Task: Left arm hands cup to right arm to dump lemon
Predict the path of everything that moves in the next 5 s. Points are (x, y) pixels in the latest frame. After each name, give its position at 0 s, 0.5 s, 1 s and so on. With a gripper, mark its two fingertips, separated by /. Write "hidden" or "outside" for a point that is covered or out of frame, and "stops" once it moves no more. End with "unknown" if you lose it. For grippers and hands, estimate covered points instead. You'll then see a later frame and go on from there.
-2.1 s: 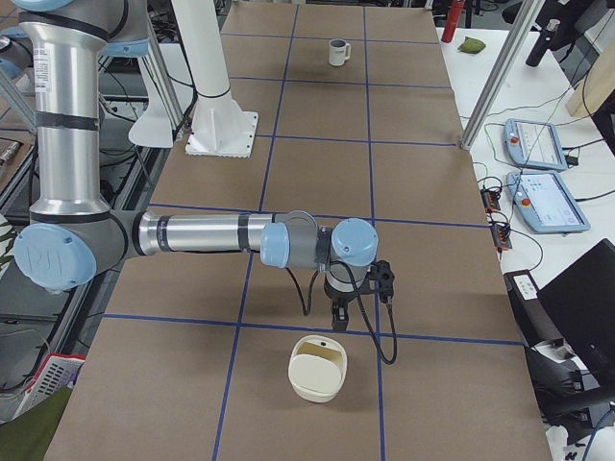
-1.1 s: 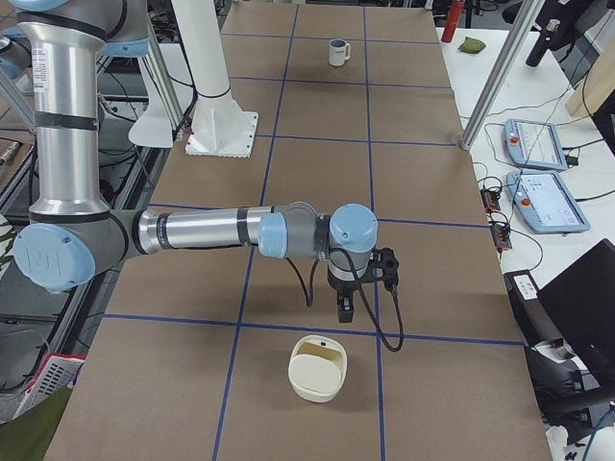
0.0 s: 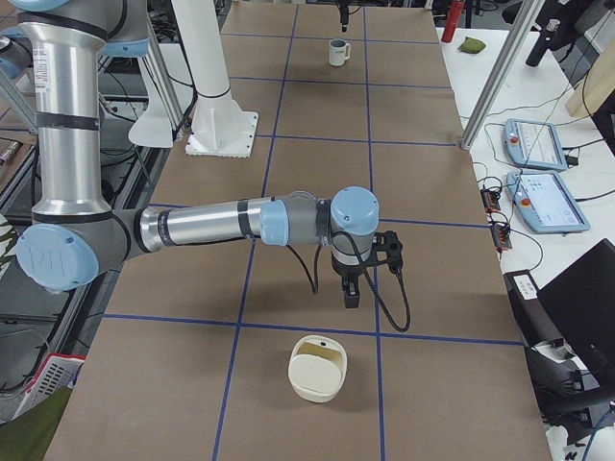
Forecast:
white mug: (338, 53) (338, 53) (338, 53) (342, 49) (348, 43) (354, 37) (369, 51) (384, 64) (399, 78) (389, 87) (380, 96)
robot's left gripper: (343, 27)/(344, 35) (341, 32)/(342, 41) (340, 40)/(341, 49) (338, 47)/(339, 51) (338, 44)/(338, 44) (353, 31)/(353, 31) (369, 33)/(370, 33) (386, 55)/(386, 55) (392, 73)/(393, 74) (385, 80)/(385, 80) (374, 90)/(374, 91)
robot's right gripper: (345, 268)/(349, 301) (345, 266)/(349, 300) (345, 266)/(349, 299) (346, 264)/(351, 298) (349, 261)/(355, 295) (370, 234)/(381, 264) (390, 180)/(405, 205) (388, 147)/(404, 169) (376, 128)/(393, 145) (357, 119)/(373, 135) (345, 115)/(360, 128)

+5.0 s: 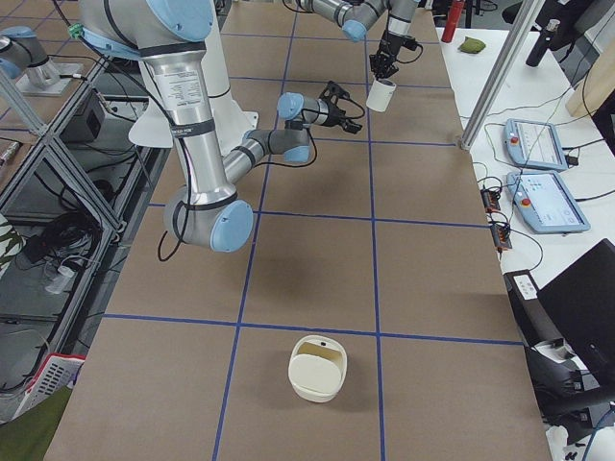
white mug: (381, 95) (372, 103) (364, 112) (361, 114) (359, 115) (356, 116) stops
robot's left gripper: (375, 89)/(375, 89) (363, 99)/(364, 100) (359, 105)/(359, 105) (354, 109)/(354, 110) (352, 110)/(353, 110) (352, 109)/(352, 110) stops

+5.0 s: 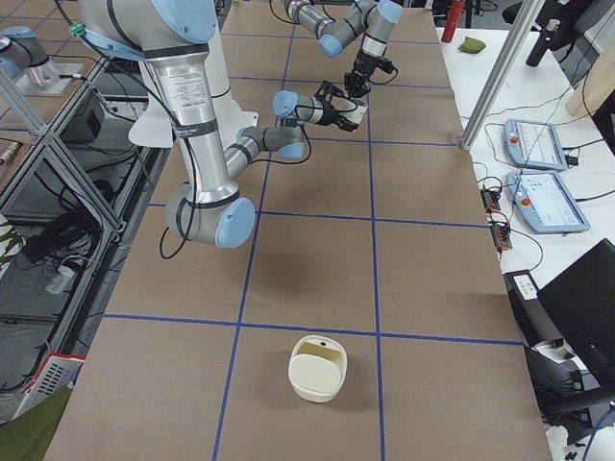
white mug: (353, 115) (351, 115) (351, 115) (351, 115) (351, 115) (356, 117) (373, 139) (372, 180) (372, 222) (353, 264) (342, 280)
yellow-green lemon: hidden hidden hidden hidden hidden hidden hidden hidden (370, 233) (351, 264) (340, 278)
robot's left gripper: (347, 108)/(348, 108) (346, 109)/(346, 109) (345, 109)/(345, 110) (340, 102)/(349, 109) (343, 92)/(355, 101) (366, 67)/(381, 72) (384, 59)/(399, 64) (390, 56)/(405, 60) (392, 52)/(406, 57) (392, 50)/(406, 54) (393, 47)/(407, 51)
robot's right gripper: (342, 115)/(357, 127) (342, 115)/(357, 126) (342, 115)/(357, 126) (344, 113)/(357, 125) (344, 115)/(357, 127) (349, 117)/(361, 129) (374, 135)/(385, 148) (399, 178)/(407, 195) (375, 218)/(383, 241) (348, 258)/(354, 287) (332, 272)/(335, 303)

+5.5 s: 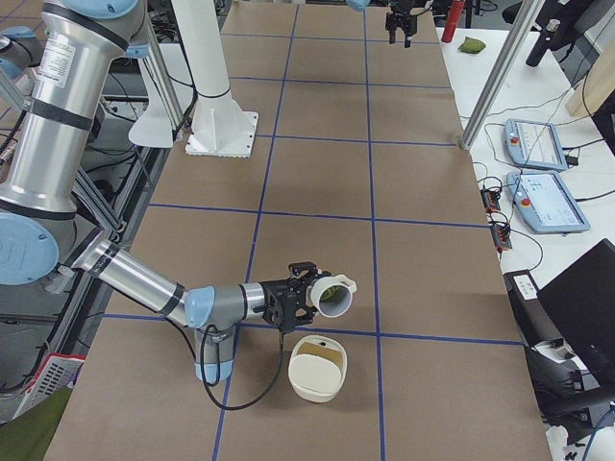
white mug: (332, 295) (332, 300) (332, 304) (332, 309) (331, 307) (330, 306) (330, 307) (329, 309) (329, 304) (330, 296) (326, 299)
robot's right gripper: (331, 275)/(329, 305) (325, 288)/(319, 314) (329, 295)/(321, 316) (341, 296)/(330, 310) (344, 296)/(332, 303) (339, 301)/(328, 301) (337, 305)/(326, 300) (341, 305)/(330, 298) (342, 299)/(331, 293) (339, 285)/(331, 290) (332, 282)/(328, 299)

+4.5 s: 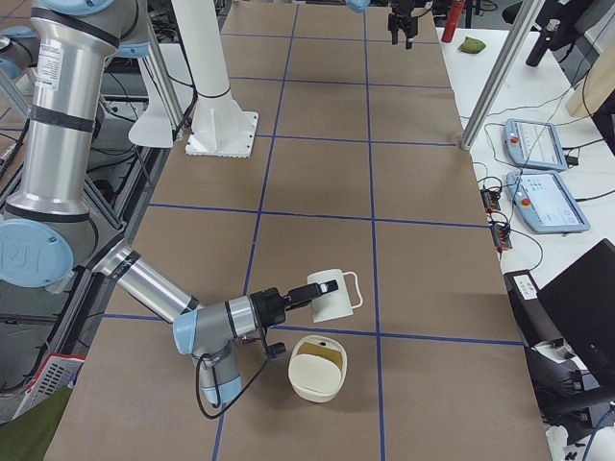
white mug: (330, 295) (326, 299) (334, 293) (348, 281) (385, 259) (421, 236) (430, 210) (419, 177) (398, 143) (383, 120) (372, 105)
robot's left gripper: (396, 48)/(408, 52) (396, 48)/(408, 52) (395, 48)/(408, 52) (396, 49)/(406, 54) (395, 50)/(406, 55) (395, 50)/(405, 55) (393, 52)/(403, 57) (389, 58)/(399, 64) (381, 67)/(390, 73) (372, 70)/(380, 76) (368, 73)/(377, 76)
robot's right gripper: (339, 285)/(331, 291) (332, 282)/(328, 300) (322, 281)/(321, 308) (339, 265)/(341, 296) (382, 243)/(386, 275) (416, 228)/(426, 255) (429, 214)/(443, 231) (414, 179)/(428, 190) (389, 128)/(401, 134) (372, 113)/(382, 117) (369, 109)/(379, 112)

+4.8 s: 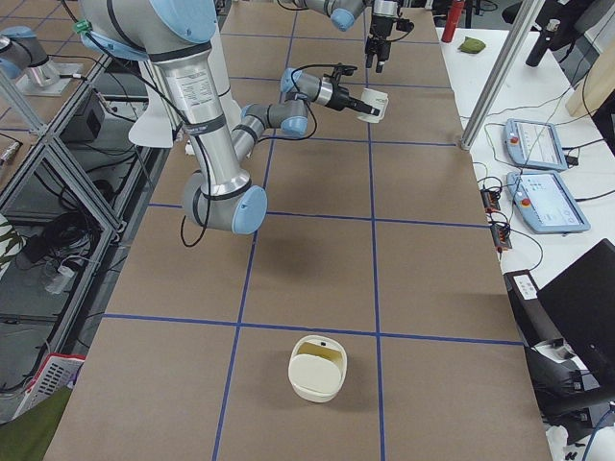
robot's left gripper: (369, 71)/(378, 75) (363, 77)/(372, 79) (360, 83)/(368, 85) (363, 90)/(371, 93) (364, 93)/(371, 95) (365, 96)/(369, 97) (364, 97)/(367, 98) stops

